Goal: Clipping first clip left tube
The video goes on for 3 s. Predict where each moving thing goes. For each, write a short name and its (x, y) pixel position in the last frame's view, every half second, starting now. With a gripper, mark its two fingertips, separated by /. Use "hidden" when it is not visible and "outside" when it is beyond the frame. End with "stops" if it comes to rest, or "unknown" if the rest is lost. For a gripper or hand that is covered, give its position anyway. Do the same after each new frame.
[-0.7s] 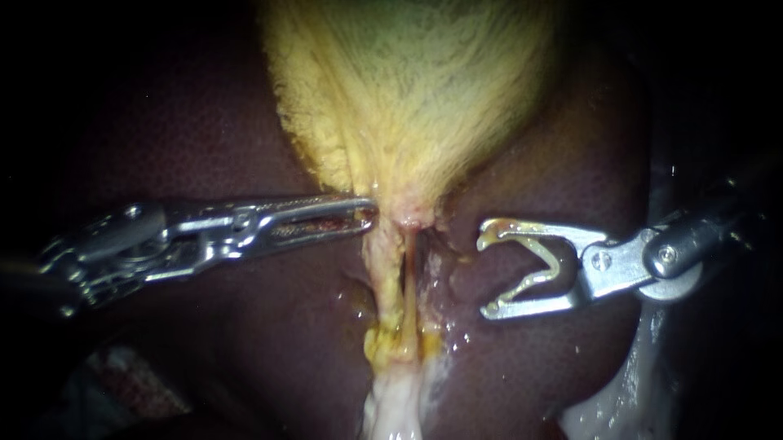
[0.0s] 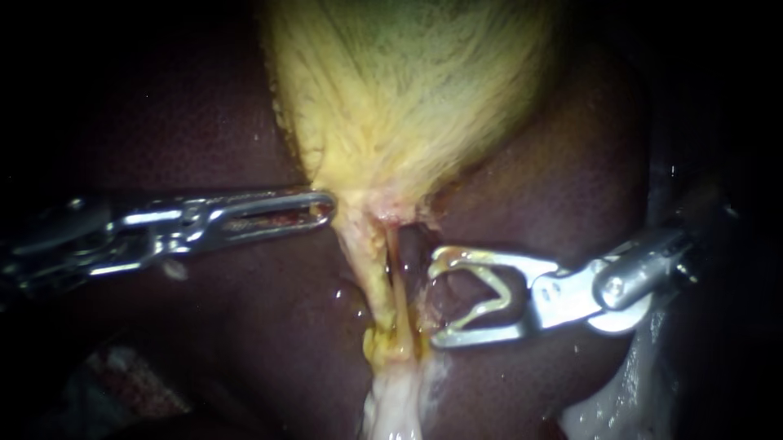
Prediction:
pale yellow surgical clip: (478, 295) (412, 317) (416, 306) (403, 307) (385, 318) (378, 325) (373, 328)
thick yellowish duct: (371, 271) (361, 270) (361, 275) (355, 274) (359, 274) stops
left gripper: (334, 200)/(333, 214) (322, 204)/(321, 218) (319, 210)/(319, 224) (317, 207)/(317, 220) (329, 204)/(328, 218) (335, 203)/(334, 218) (336, 203)/(335, 218)
right gripper: (432, 266)/(432, 341) (371, 285)/(368, 362) (379, 276)/(378, 347) (369, 275)/(367, 346) (363, 288)/(346, 358) (354, 305)/(341, 354) (346, 318)/(338, 340)

